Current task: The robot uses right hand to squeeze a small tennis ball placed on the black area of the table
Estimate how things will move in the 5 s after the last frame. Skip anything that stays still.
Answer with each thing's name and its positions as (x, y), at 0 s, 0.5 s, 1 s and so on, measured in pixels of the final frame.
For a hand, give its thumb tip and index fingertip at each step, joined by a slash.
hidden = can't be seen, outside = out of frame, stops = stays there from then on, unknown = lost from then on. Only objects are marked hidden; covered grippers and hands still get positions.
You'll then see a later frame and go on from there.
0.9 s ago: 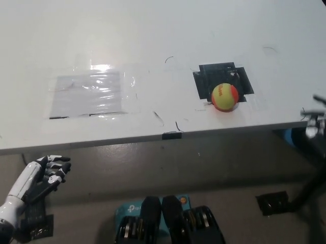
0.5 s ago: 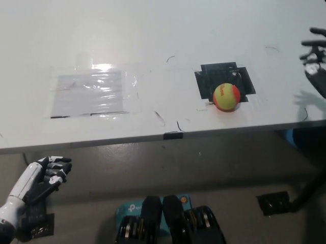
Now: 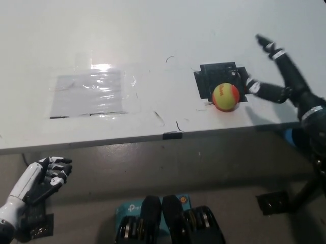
yellow and orange tennis ball: (226, 97) (224, 98) (214, 99) (218, 97) (234, 82) (262, 35) (255, 52) (249, 60) (231, 93) (228, 98) (227, 99)
right robot hand: (240, 69)/(257, 36) (209, 113)/(227, 80) (201, 103)/(218, 82) (206, 100)/(219, 82) (221, 88)/(229, 68) (251, 26)/(254, 15) (245, 42)/(248, 33) (238, 52)/(240, 43) (218, 91)/(226, 77) (214, 99)/(222, 80) (212, 105)/(223, 75)

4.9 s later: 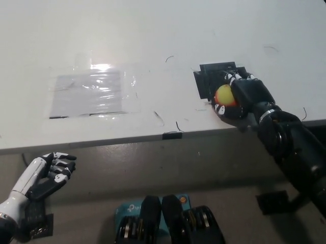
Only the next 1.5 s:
yellow and orange tennis ball: (228, 98) (225, 102) (226, 106) (226, 107)
right robot hand: (213, 100)/(224, 74) (207, 123)/(219, 82) (219, 116)/(232, 70) (273, 106)/(297, 54)

